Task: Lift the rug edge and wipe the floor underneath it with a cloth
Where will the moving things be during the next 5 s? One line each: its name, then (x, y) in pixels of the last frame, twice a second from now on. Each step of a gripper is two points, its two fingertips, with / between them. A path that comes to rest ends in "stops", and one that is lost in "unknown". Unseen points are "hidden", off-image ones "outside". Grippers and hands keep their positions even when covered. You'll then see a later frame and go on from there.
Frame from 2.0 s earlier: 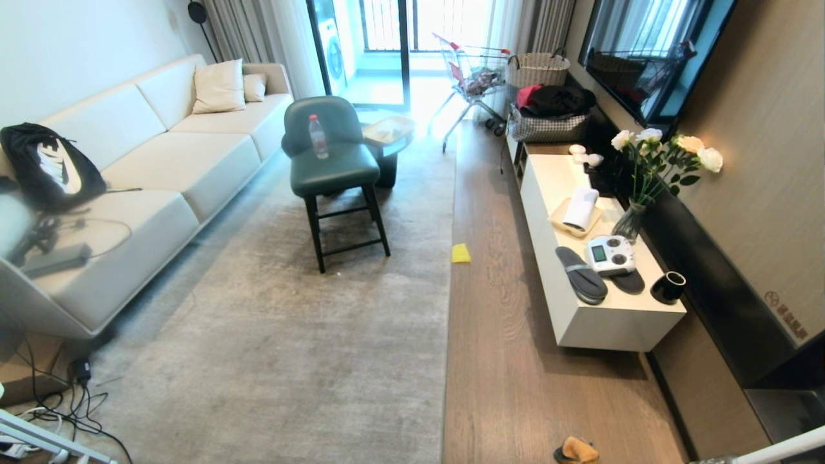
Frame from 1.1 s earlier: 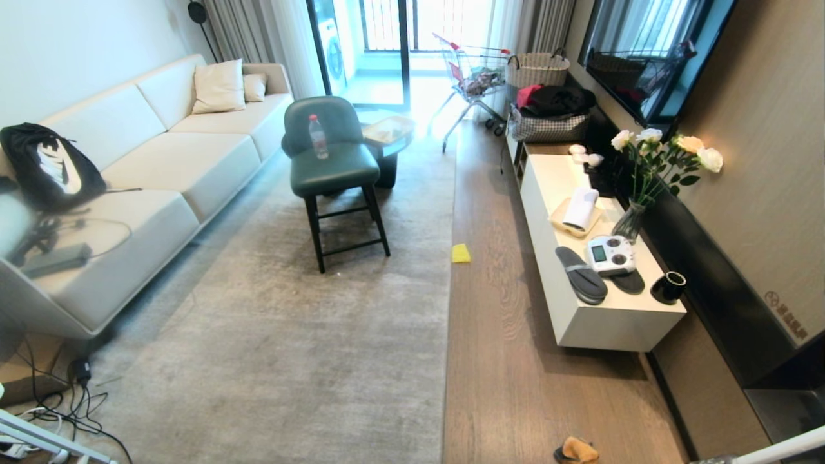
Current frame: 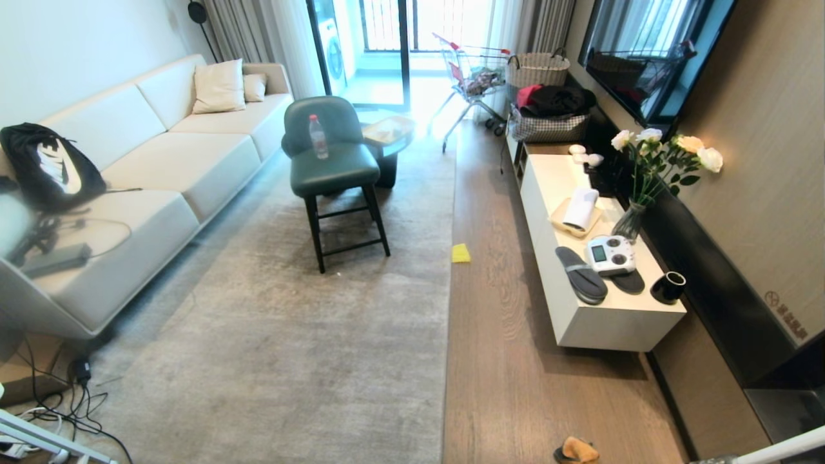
grey rug: (294, 314) (294, 314) (294, 314) (294, 314) (293, 311) (291, 309) (289, 306) (286, 302) (282, 297) (277, 291) (272, 284)

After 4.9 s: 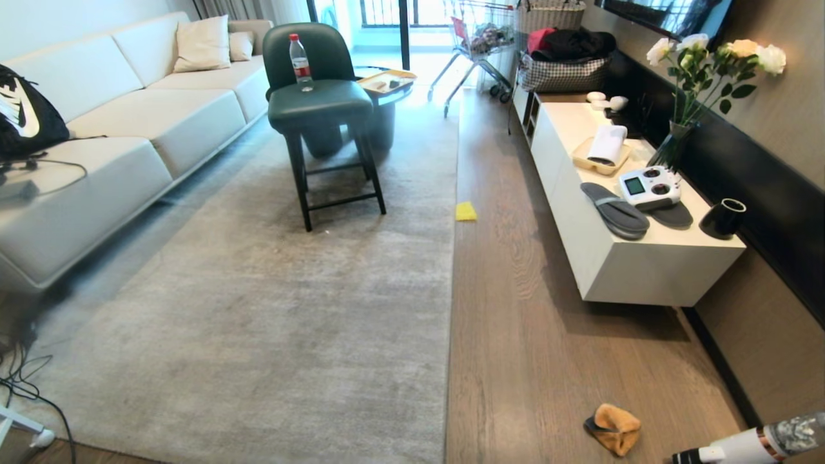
grey rug: (273, 286) (268, 279) (268, 278) (268, 277) (268, 275) (268, 275) (267, 268) (263, 252) (259, 233) (254, 213) (248, 190)

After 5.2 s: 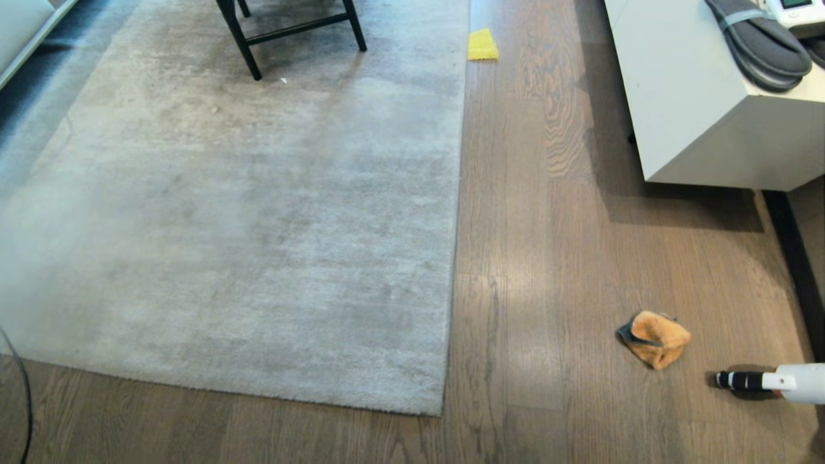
grey rug: (245, 180) (238, 164) (231, 148) (227, 141) (223, 133) (219, 126) (217, 123) stops

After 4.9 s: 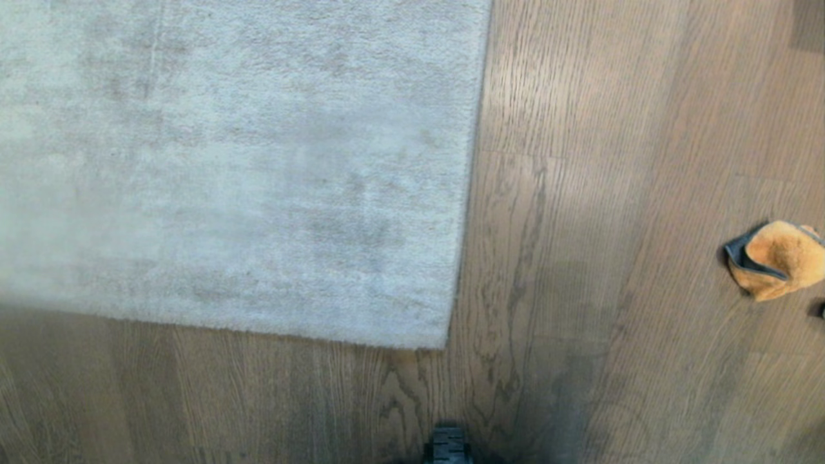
grey rug: (214, 119) (214, 119) (214, 119) (204, 119) (188, 119) (171, 121) (153, 122) stops

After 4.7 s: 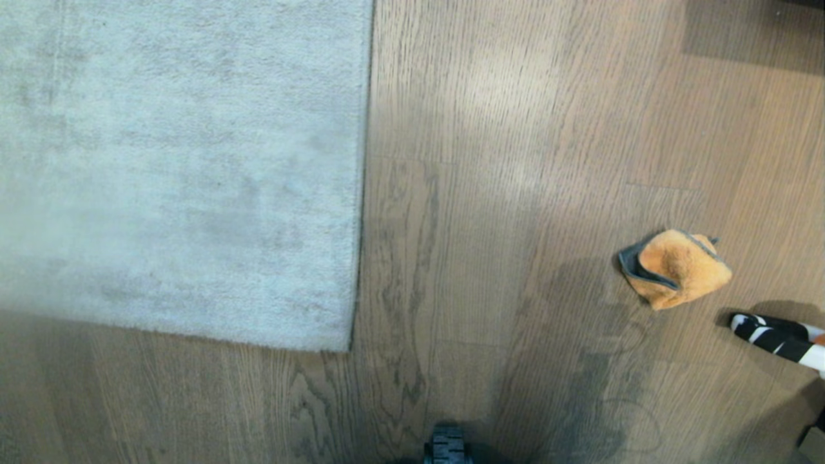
robot's left gripper: outside outside (161, 441)/(163, 442) (324, 359)/(326, 360) (408, 352)/(425, 360) (401, 362)/(446, 383) (379, 366)/(433, 397) (348, 358)/(402, 396) (334, 347)/(387, 386) (320, 341)/(369, 385) (331, 336)/(376, 381)

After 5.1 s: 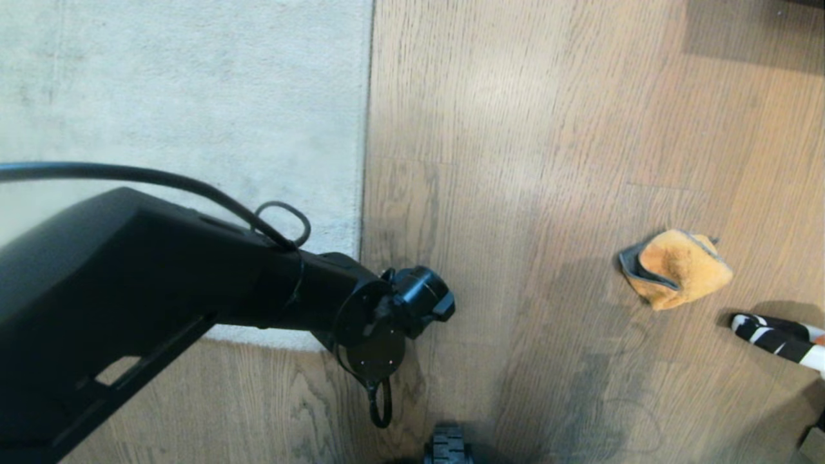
robot's left gripper: (331, 335)/(376, 380) (324, 330)/(366, 376) (322, 321)/(362, 364) (331, 326)/(369, 368) (332, 325)/(370, 364) (332, 329)/(370, 365) (324, 325)/(362, 358) (327, 323)/(367, 351) (331, 323)/(371, 351) (315, 327)/(356, 355) (296, 324)/(338, 353)

